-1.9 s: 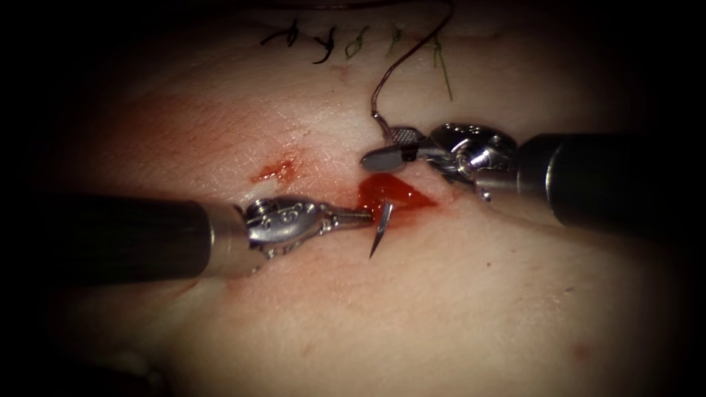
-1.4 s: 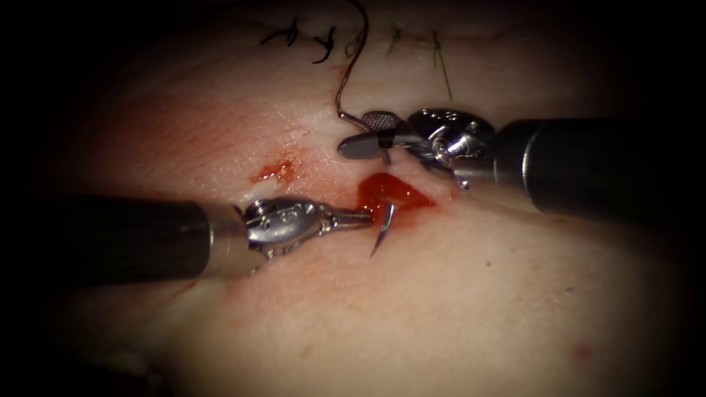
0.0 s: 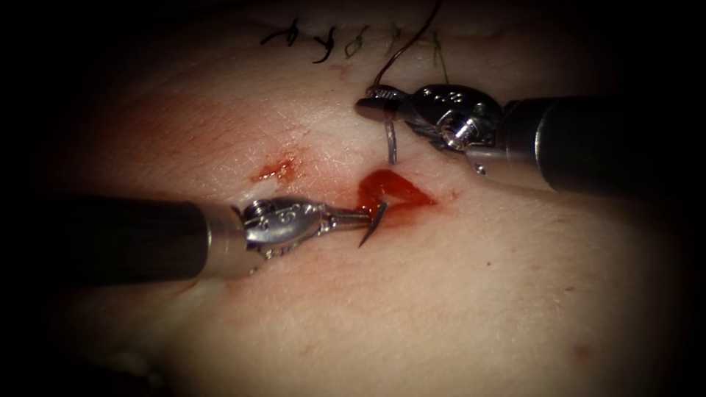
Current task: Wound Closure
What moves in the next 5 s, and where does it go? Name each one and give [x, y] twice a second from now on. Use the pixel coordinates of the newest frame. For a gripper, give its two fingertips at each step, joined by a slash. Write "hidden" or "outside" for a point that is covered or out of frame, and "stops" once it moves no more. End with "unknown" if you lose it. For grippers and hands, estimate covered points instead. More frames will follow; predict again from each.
curved suture needle: [384, 168] [384, 179] [385, 191] [387, 195] [388, 193] [388, 188] [385, 187] [380, 203] [375, 205] [370, 192] [370, 187]
dark suture thread: [410, 40] [425, 52] [440, 64] [447, 66] [449, 64] [451, 62] [444, 64] [446, 67] [435, 71] [410, 76] [404, 77]
left gripper: [370, 215]/[370, 224] [369, 215]/[369, 224] [368, 214]/[368, 224] [366, 207]/[370, 261] [373, 210]/[377, 283] [380, 209]/[387, 270] [381, 216]/[384, 252] [363, 249]/[363, 270] [355, 261]/[355, 283] [356, 250]/[356, 274] [357, 249]/[358, 273]
right gripper: [356, 107]/[367, 92] [361, 130]/[379, 106] [366, 152]/[390, 120] [401, 147]/[427, 113] [431, 150]/[457, 116] [434, 154]/[460, 120] [432, 158]/[458, 124] [427, 161]/[453, 125] [413, 178]/[437, 140] [394, 205]/[416, 167] [379, 209]/[396, 173]

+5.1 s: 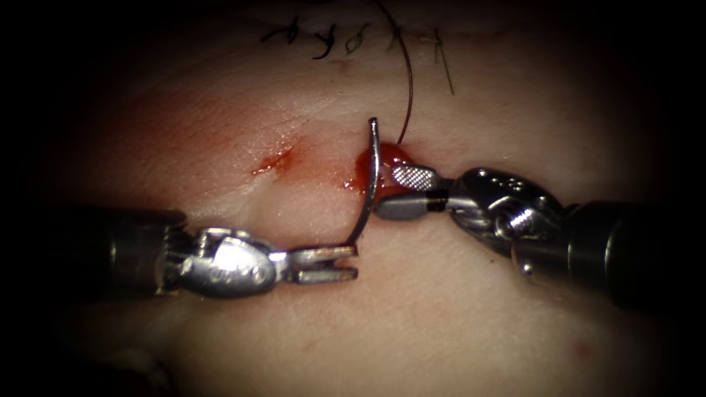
curved suture needle: [370, 187] [370, 190] [372, 193] [374, 195] [383, 194] [396, 203] [407, 191] [417, 172] [424, 157] [419, 148] [400, 146]
left gripper: [356, 250]/[357, 273] [356, 254]/[356, 276] [360, 257]/[360, 279] [362, 261]/[362, 283] [368, 260]/[369, 286] [338, 210]/[348, 306] [344, 190]/[353, 273] [365, 187]/[369, 224] [384, 180]/[383, 189] [386, 171]/[384, 178] [359, 194]/[357, 204]
right gripper: [376, 207]/[393, 172] [361, 202]/[378, 172] [349, 199]/[365, 169] [346, 198]/[354, 182] [358, 184]/[363, 176] [376, 180]/[381, 173] [390, 163]/[396, 153] [402, 140]/[409, 127] [412, 122]/[419, 107] [409, 112]/[415, 94] [388, 105]/[395, 83]

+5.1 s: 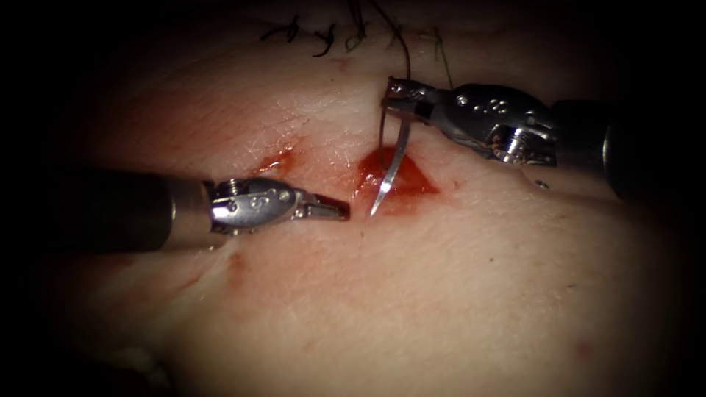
curved suture needle: [395, 147] [387, 139] [378, 139] [377, 131] [375, 126] [373, 128] [374, 131] [372, 136] [357, 145] [353, 151] [364, 153]
dark suture thread: [389, 73] [384, 77] [377, 81] [375, 78] [373, 77] [372, 75] [372, 76] [371, 77] [366, 79] [360, 80] [354, 79]
left gripper: [350, 206]/[349, 217] [336, 234]/[335, 245] [340, 243]/[340, 253] [373, 210]/[372, 219] [393, 185]/[392, 193] [394, 173]/[393, 181] [390, 174]/[387, 182] [398, 173]/[393, 189] [383, 174]/[377, 189] [370, 174]/[364, 191] [356, 175]/[351, 194]
right gripper: [383, 105]/[389, 83] [360, 97]/[370, 77] [350, 105]/[357, 83] [345, 94]/[353, 72] [341, 89]/[348, 68] [339, 95]/[345, 74] [341, 100]/[349, 77] [341, 106]/[347, 84] [328, 116]/[333, 94] [326, 125]/[331, 104] [337, 130]/[345, 110]

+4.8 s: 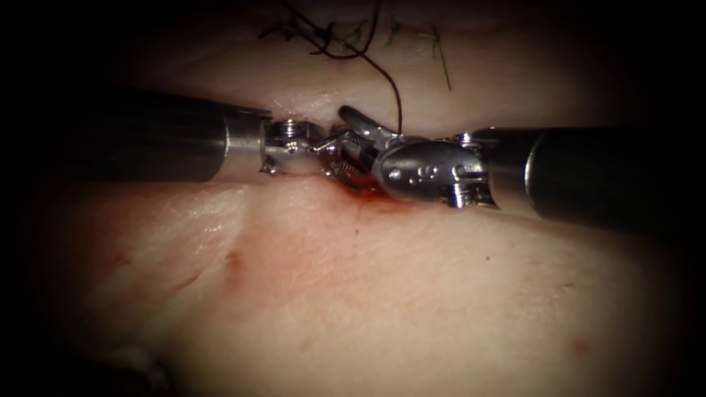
curved suture needle: [361, 153] [368, 153] [376, 148] [384, 143] [392, 146] [394, 150] [392, 153] [390, 156] [382, 162] stops
dark suture thread: [355, 79] [352, 77] [352, 76] [353, 75] [356, 75] [368, 76] [378, 75] [382, 72] [376, 75] [383, 73] [390, 72]
left gripper: [365, 173]/[360, 192] [342, 179]/[338, 197] [348, 202]/[344, 220] [354, 226]/[350, 243] [370, 238]/[367, 253] [372, 239]/[370, 253] [365, 240]/[363, 252] [359, 241]/[356, 251] [346, 244]/[345, 254] [342, 245]/[340, 254] [340, 245]/[338, 254]
right gripper: [333, 130]/[341, 110] [342, 129]/[351, 110] [350, 122]/[360, 103] [358, 114]/[368, 96] [369, 109]/[382, 92] [377, 107]/[390, 92] [378, 108]/[391, 95] [376, 110]/[392, 98] [363, 116]/[378, 105] [361, 121]/[381, 108] [361, 124]/[385, 112]

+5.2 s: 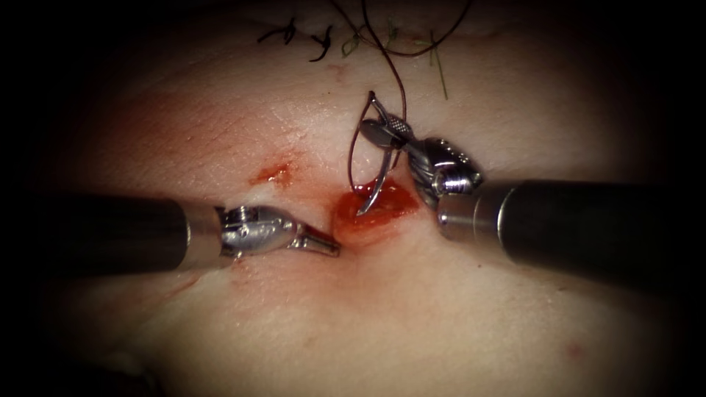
curved suture needle: [383, 162] [381, 169] [363, 184] [360, 188] [362, 190] [376, 181] [377, 175] [381, 173] [363, 193] [328, 232] [278, 299]
dark suture thread: [390, 72] [392, 74] [364, 82] [357, 82] [357, 81] [370, 76] [371, 74] [358, 75] [360, 82] [373, 90] [370, 97]
left gripper: [340, 246]/[338, 255] [340, 247]/[338, 255] [340, 243]/[338, 251] [332, 237]/[328, 253] [323, 230]/[316, 256] [317, 191]/[319, 265] [346, 193]/[349, 259] [366, 200]/[366, 234] [343, 231]/[340, 252] [290, 270]/[288, 292] [235, 351]/[232, 374]
right gripper: [361, 126]/[385, 115] [363, 131]/[376, 127] [349, 158]/[356, 156] [367, 169]/[381, 156] [395, 174]/[417, 147] [400, 212]/[421, 172] [422, 174]/[442, 127] [424, 170]/[442, 121] [422, 171]/[438, 120] [406, 180]/[427, 127] [402, 187]/[424, 135]

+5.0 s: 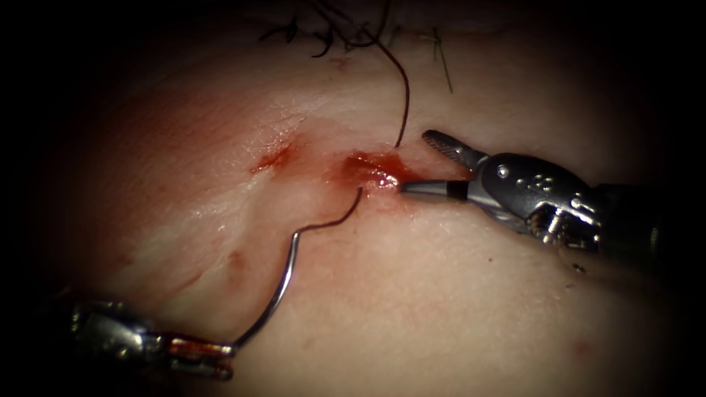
curved suture needle: [278, 299] [229, 153] [201, 79] [207, 75] [216, 81] [232, 94] [232, 93] [233, 94] [233, 96] [234, 104] [234, 106]
dark suture thread: [370, 97] [360, 90] [372, 81] [377, 79] [375, 84] [371, 93] [371, 93] [371, 93] [365, 98] [342, 127] [333, 157]
left gripper: [235, 351]/[232, 374] [183, 205]/[183, 235] [159, 125]/[164, 155] [168, 120]/[173, 150] [178, 133]/[182, 163] [195, 147]/[200, 178] [195, 146]/[200, 175] [197, 148]/[202, 178] [198, 150]/[202, 180] [199, 160]/[203, 190] [199, 159]/[203, 189]
right gripper: [402, 187]/[424, 135] [393, 224]/[409, 170] [367, 214]/[384, 158] [342, 186]/[357, 145] [336, 196]/[342, 187] [291, 281]/[296, 270] [339, 249]/[361, 193] [334, 204]/[353, 160] [313, 201]/[320, 185] [290, 260]/[296, 239] [273, 289]/[285, 238]

